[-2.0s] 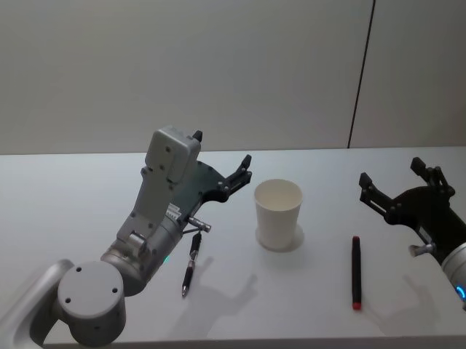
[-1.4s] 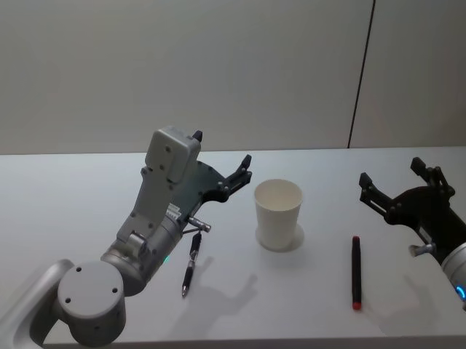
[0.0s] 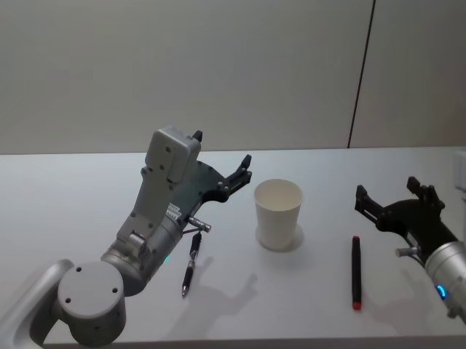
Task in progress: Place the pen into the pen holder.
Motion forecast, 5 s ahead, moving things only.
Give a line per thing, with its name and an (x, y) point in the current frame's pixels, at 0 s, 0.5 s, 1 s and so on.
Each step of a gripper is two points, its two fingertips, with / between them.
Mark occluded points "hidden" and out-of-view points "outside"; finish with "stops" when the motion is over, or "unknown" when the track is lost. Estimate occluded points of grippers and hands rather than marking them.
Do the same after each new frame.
black marker with red ends: (356, 273) (356, 273) (356, 273) (356, 273) (356, 273) (356, 273) (353, 272) (350, 271) (348, 248) (343, 219) (335, 189)
robot's right gripper: (359, 189)/(408, 180) (349, 206)/(396, 201) (334, 222)/(379, 219) (332, 234)/(376, 235) (332, 242)/(376, 247) (329, 247)/(369, 252) (337, 251)/(358, 254) (343, 253)/(352, 254) (342, 232)/(350, 232) (337, 200)/(345, 200) (327, 169)/(336, 168)

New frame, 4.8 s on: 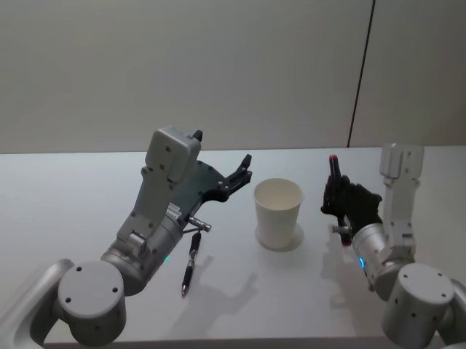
black marker with red ends: (340, 201) (327, 171) (313, 152) (298, 145) (286, 149) (278, 154) (273, 174) (270, 199) (265, 207) stops
robot's right gripper: (332, 182)/(341, 182) (318, 151)/(327, 149) (299, 127)/(308, 124) (285, 127)/(294, 123) (270, 133)/(278, 129) (265, 137)/(272, 133) (264, 142)/(271, 139) (256, 147)/(276, 138) (249, 152)/(285, 134) (255, 138)/(293, 123) (274, 118)/(315, 108)

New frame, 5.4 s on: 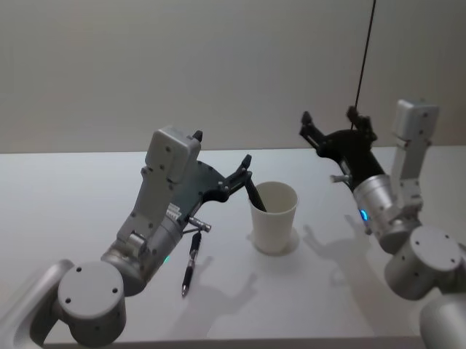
robot's left gripper: (198, 135)/(244, 159) (198, 135)/(244, 159) (198, 135)/(244, 159) (198, 135)/(244, 159) (198, 135)/(244, 159) (184, 143)/(230, 164) (174, 158)/(218, 173) (172, 179)/(215, 188) (170, 200)/(211, 209) (170, 222)/(211, 230) (172, 234)/(212, 243)
robot's right gripper: (304, 115)/(347, 109) (348, 132)/(394, 130) (375, 149)/(422, 150) (384, 156)/(432, 157) (387, 158)/(435, 160) stops

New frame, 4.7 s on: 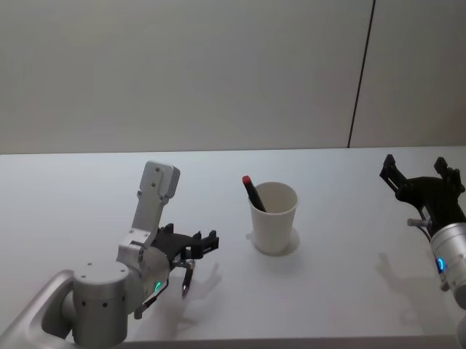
black and silver ballpoint pen: (191, 264) (191, 264) (191, 264) (191, 264) (191, 264) (187, 262) (184, 256) (179, 228) (178, 190) (186, 153) (206, 121)
robot's left gripper: (170, 227)/(211, 235) (173, 237)/(212, 247) (172, 244)/(211, 256) (168, 250)/(207, 263) (172, 255)/(198, 263) (179, 260)/(187, 263) (178, 258)/(184, 260) (172, 232)/(178, 234) (169, 196)/(175, 198) (173, 159)/(179, 162) (192, 127)/(198, 130)

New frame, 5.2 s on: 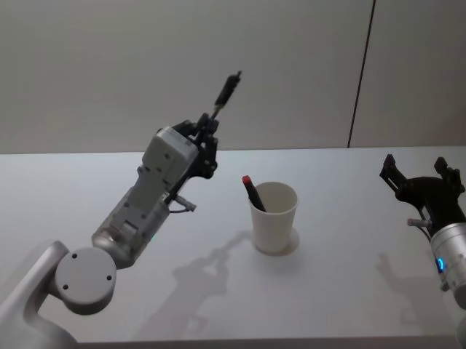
black and silver ballpoint pen: (217, 110) (256, 108) (270, 113) (284, 119) stops
robot's left gripper: (204, 118)/(211, 122) (242, 115)/(248, 121) (261, 123)/(267, 129) (267, 125)/(273, 131) stops
robot's right gripper: (388, 159)/(436, 160) (388, 159)/(436, 160) (388, 159)/(436, 160) (381, 158)/(430, 158) (360, 154)/(406, 149) (345, 146)/(386, 138) (336, 130)/(371, 125) (321, 114)/(353, 113) (304, 104)/(338, 108) (290, 99)/(322, 105) (293, 94)/(310, 97)

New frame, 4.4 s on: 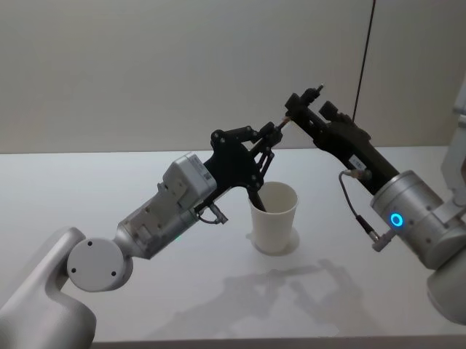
black and silver ballpoint pen: (286, 120) (286, 120) (285, 119) (286, 117) (288, 115) (300, 110) (326, 105) (335, 112) (322, 129) (309, 147) (296, 160)
robot's left gripper: (269, 126)/(275, 133) (269, 126)/(274, 133) (269, 126)/(275, 133) (268, 123)/(278, 135) (261, 111)/(288, 144) (255, 107)/(292, 150) stops
robot's right gripper: (291, 100)/(325, 106) (291, 95)/(311, 99) (302, 91)/(307, 93) (305, 87)/(310, 88) (307, 84)/(312, 85) (316, 79)/(322, 80) (347, 71)/(353, 72) (361, 78)/(367, 79) (344, 98)/(351, 98) (320, 120)/(327, 118) (301, 135)/(307, 134)

